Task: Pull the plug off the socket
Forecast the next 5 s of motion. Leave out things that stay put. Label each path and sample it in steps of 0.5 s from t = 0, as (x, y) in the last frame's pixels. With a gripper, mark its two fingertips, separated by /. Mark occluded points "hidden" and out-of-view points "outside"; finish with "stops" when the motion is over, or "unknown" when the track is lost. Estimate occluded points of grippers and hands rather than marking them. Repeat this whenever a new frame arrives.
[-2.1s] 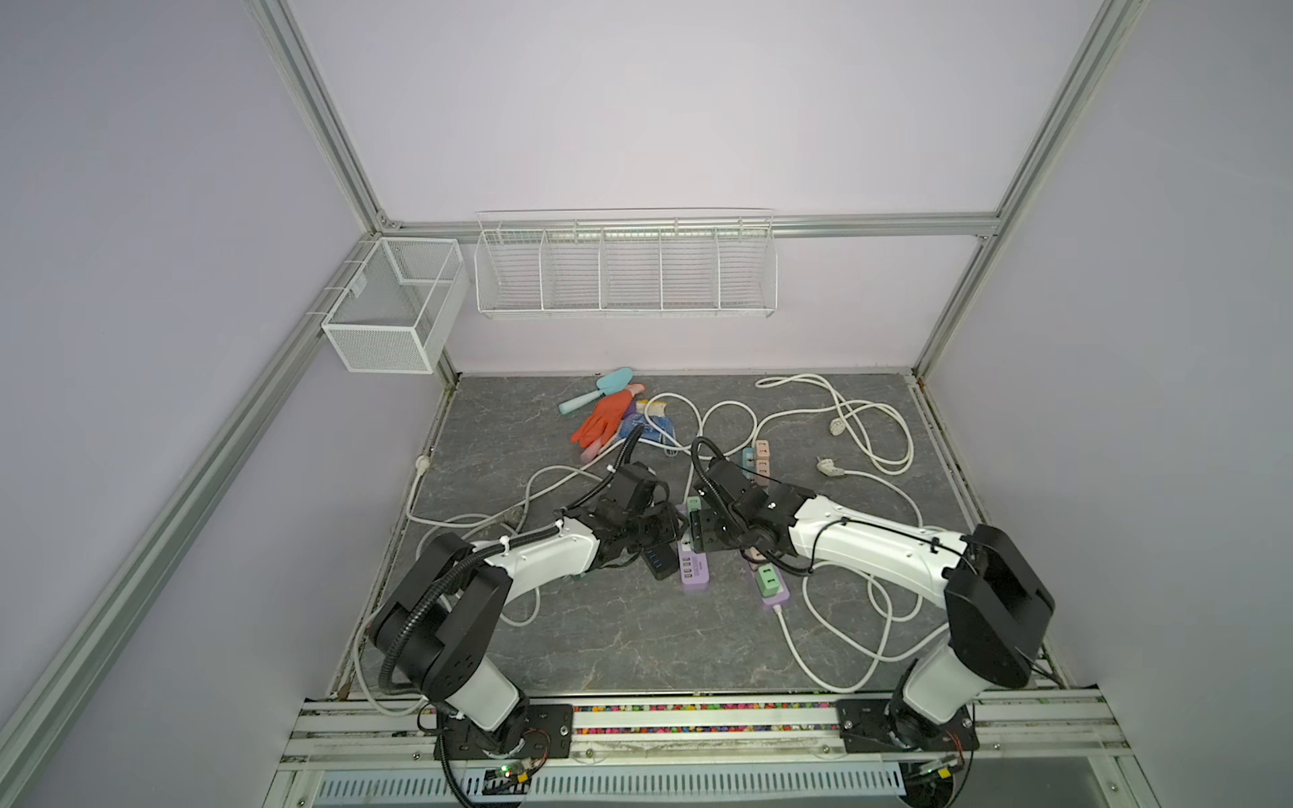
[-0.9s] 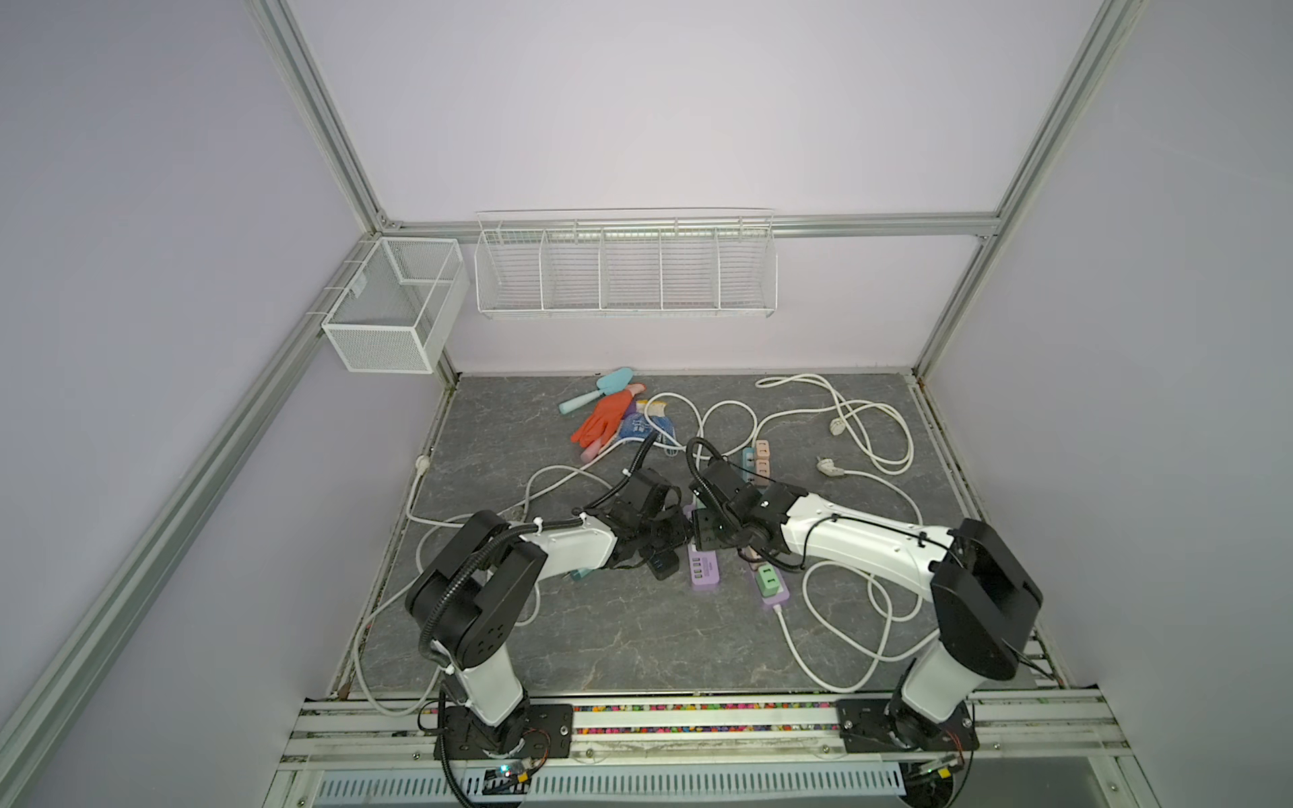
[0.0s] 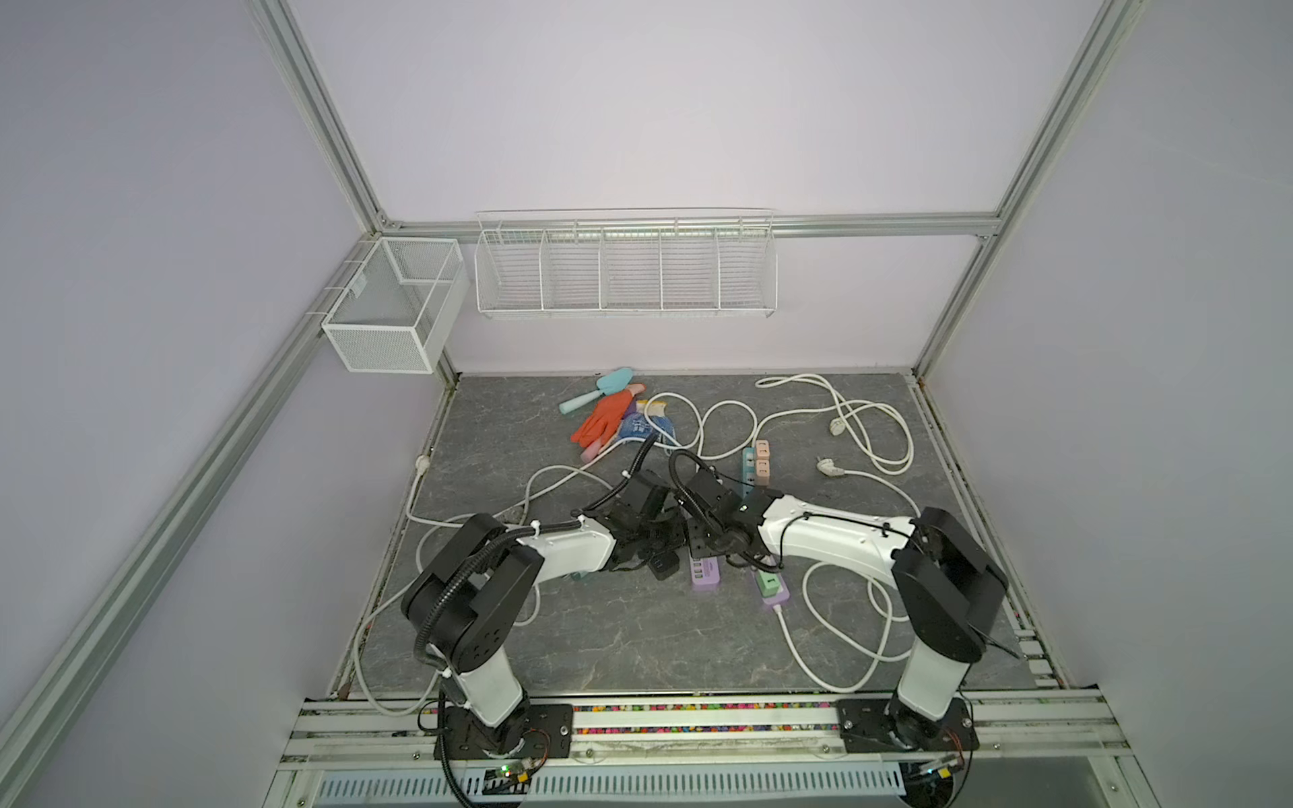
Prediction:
left gripper: (689, 525)/(689, 539) (689, 525)/(689, 541) (689, 527)/(689, 541) (689, 529)/(689, 543) (689, 532)/(690, 546) (689, 537)/(691, 551) (690, 541)/(692, 555) (693, 541)/(695, 555) (697, 544)/(699, 558) stops

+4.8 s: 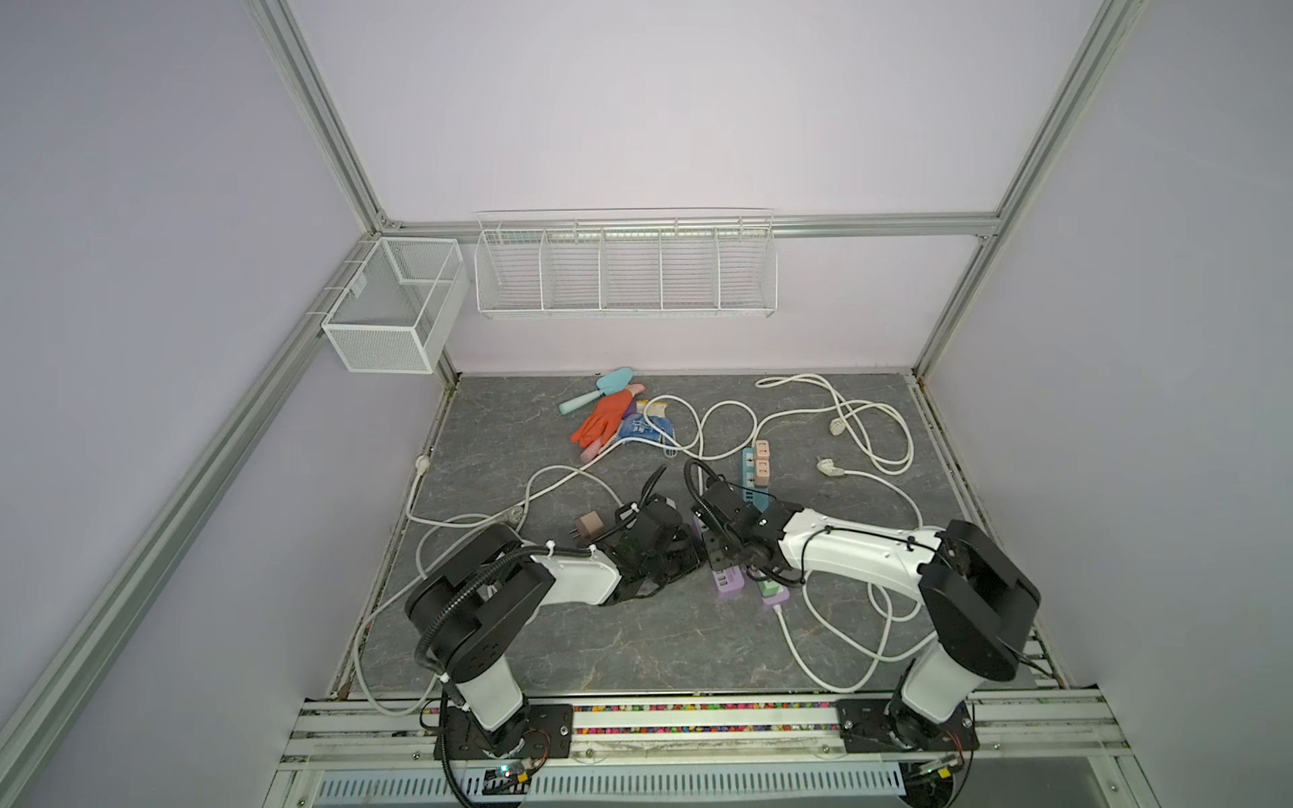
teal plug: (717, 541) (719, 541) (721, 541) (721, 520) (729, 502) (707, 491) (641, 513) (612, 537) (609, 545) stops
left gripper: (705, 547)/(707, 562) (707, 547)/(709, 562) (709, 545)/(711, 560) (709, 541)/(711, 557) (697, 517)/(697, 534) (659, 499)/(657, 517) (610, 529)/(608, 547) (590, 551)/(588, 570) stops
right gripper: (711, 535)/(719, 558) (713, 535)/(721, 558) (715, 533)/(723, 555) (717, 513)/(723, 535) (723, 497)/(729, 518) (699, 487)/(707, 507) (633, 507)/(641, 527) (606, 529)/(614, 549) stops

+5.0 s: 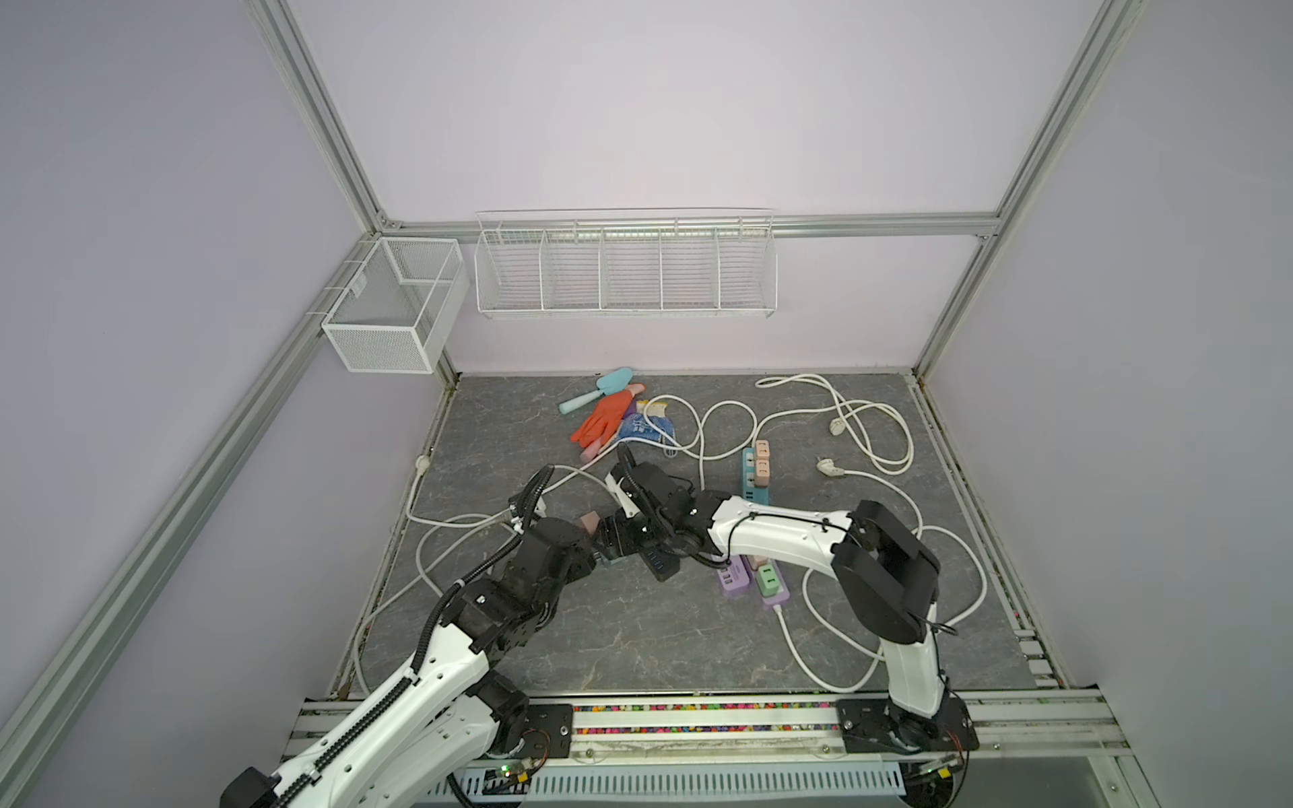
left gripper: (594, 549)/(592, 568) (610, 531)/(608, 551) (651, 507)/(649, 527) (674, 507)/(673, 525) (697, 507)/(697, 523) (702, 511)/(702, 528) stops
right gripper: (600, 527)/(610, 558) (642, 501)/(653, 533) (691, 493)/(697, 525) (699, 495)/(705, 525) (707, 497)/(713, 525) stops

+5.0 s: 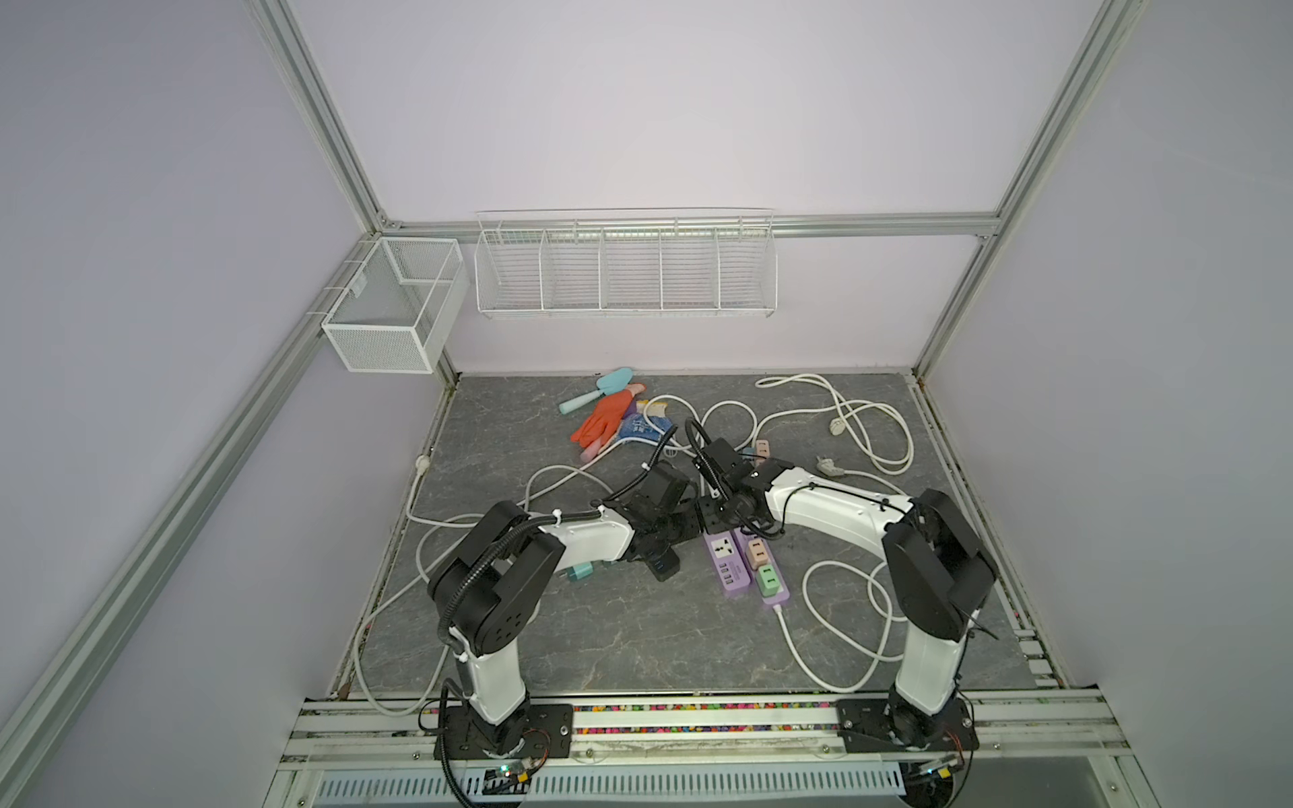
green plug: (717, 515) (721, 503) (742, 492) (738, 491) (688, 485) (662, 486) (649, 489) (647, 492) (648, 494) hidden hidden
left gripper: (703, 519)/(705, 533) (701, 519)/(703, 533) (699, 515)/(699, 531) (671, 491)/(669, 509) (633, 506)/(631, 524) (620, 521)/(618, 539) (615, 532)/(613, 550) (618, 533)/(615, 551) (624, 529)/(622, 547) (652, 519)/(650, 537) (697, 507)/(695, 525)
right gripper: (709, 505)/(715, 529) (715, 495)/(721, 517) (736, 484)/(742, 506) (732, 483)/(736, 503) (682, 477)/(688, 497) (656, 478)/(661, 497) (643, 481)/(647, 499) (643, 478)/(647, 499) (648, 470)/(652, 495) (685, 469)/(689, 496) (741, 476)/(744, 504)

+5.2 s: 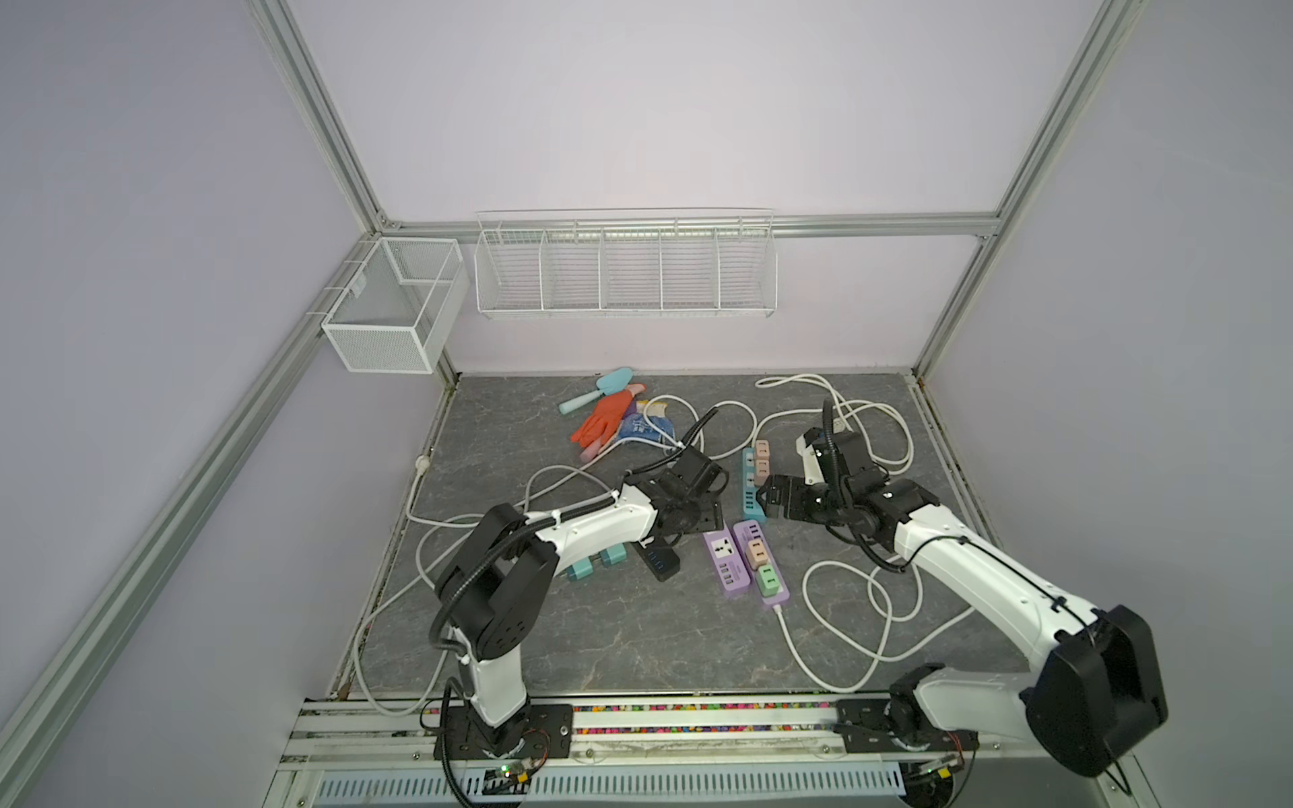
purple power strip: (721, 549) (721, 549) (715, 551) (691, 553) stops
left gripper: (721, 507)/(719, 525) (733, 513)/(727, 529) (731, 521)/(723, 537) (717, 531)/(707, 545) (745, 513)/(741, 529) (751, 514)/(747, 530) (741, 527)/(739, 543) stops
right gripper: (764, 483)/(766, 511) (774, 485)/(776, 515) (774, 485)/(776, 515) (768, 483)/(770, 513) (774, 493)/(776, 525) (765, 511)/(769, 544) (755, 518)/(761, 548) (749, 524)/(756, 554) (747, 531)/(755, 560) stops

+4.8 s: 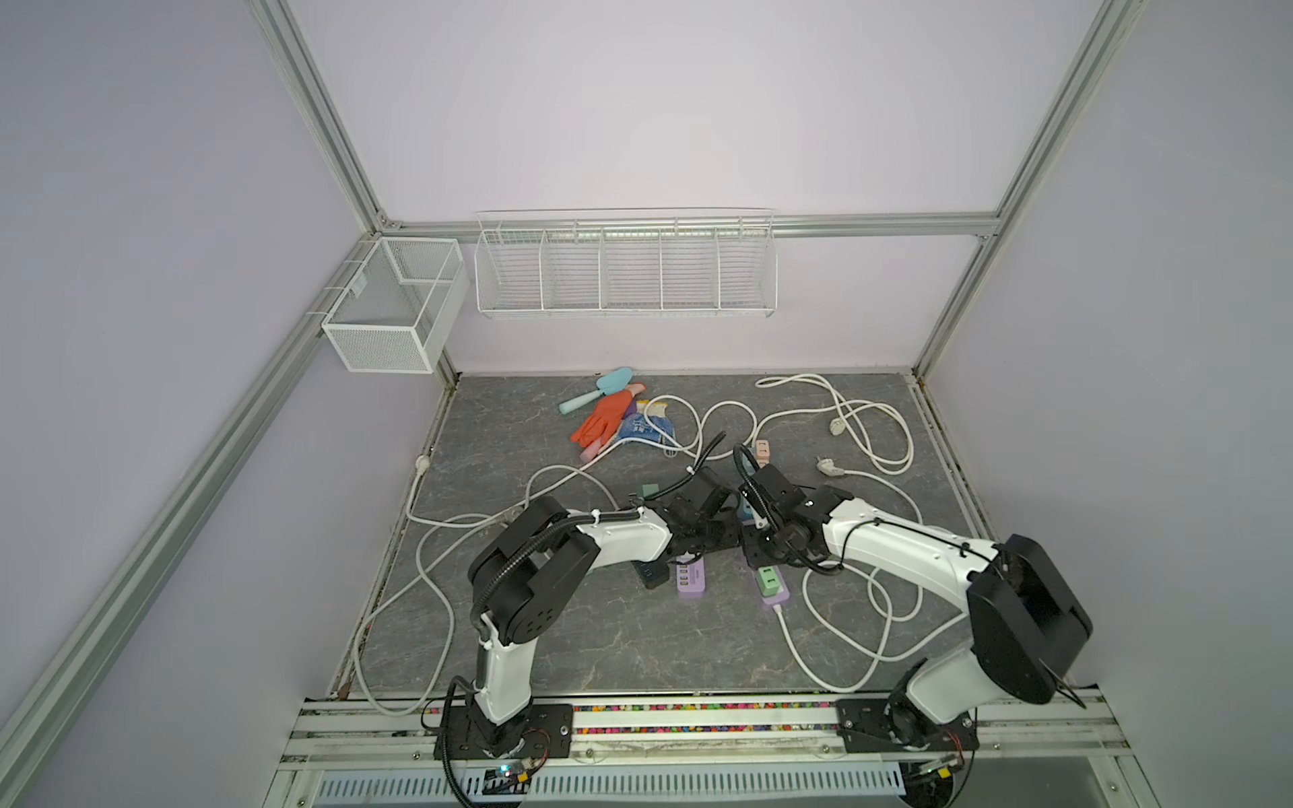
pink plug: hidden hidden hidden (757, 527) (748, 518) (739, 509) (711, 490) (681, 475) (671, 473) stops
left gripper: (739, 529)/(741, 545) (739, 529)/(741, 545) (739, 529)/(740, 545) (730, 525)/(729, 542) (709, 517)/(707, 534) (689, 508)/(685, 526) (663, 510)/(659, 529) (638, 523)/(634, 540) (626, 532)/(622, 549) stops
right gripper: (747, 539)/(754, 564) (747, 539)/(754, 562) (753, 531)/(759, 553) (753, 519)/(759, 541) (743, 510)/(749, 531) (733, 501)/(739, 521) (705, 482)/(710, 502) (675, 466)/(679, 487) (665, 465)/(669, 485) stops

